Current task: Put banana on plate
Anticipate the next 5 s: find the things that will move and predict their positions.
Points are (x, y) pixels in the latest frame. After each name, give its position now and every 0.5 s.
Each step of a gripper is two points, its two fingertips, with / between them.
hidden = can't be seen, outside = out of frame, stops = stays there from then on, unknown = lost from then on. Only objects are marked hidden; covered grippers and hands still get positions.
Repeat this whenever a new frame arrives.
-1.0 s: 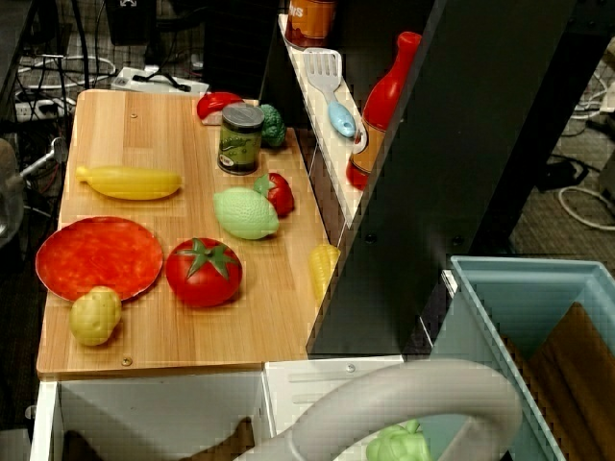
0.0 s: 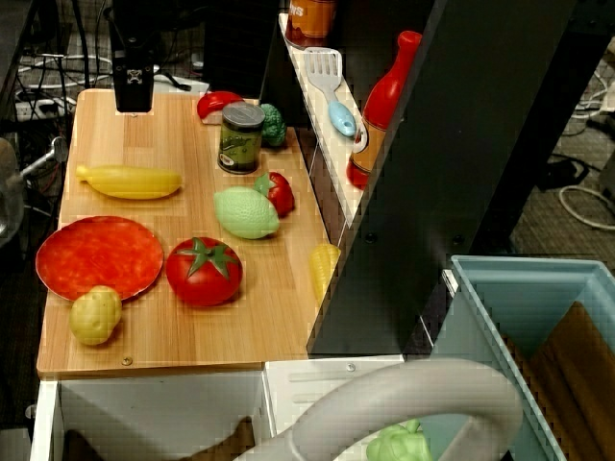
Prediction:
yellow banana: (131, 182) (131, 182) (131, 182) (131, 182) (130, 182) (129, 177) (129, 162) (123, 129) (71, 147) (31, 181) (61, 197)
black robot gripper: (134, 109)/(140, 67) (127, 121)/(135, 78) (135, 135)/(142, 91) (144, 166)/(149, 123) (146, 190)/(151, 151) (145, 200)/(149, 165) (146, 182)/(150, 150) (139, 150)/(145, 118) (80, 171)/(89, 137) (37, 205)/(49, 169) (69, 225)/(79, 187)

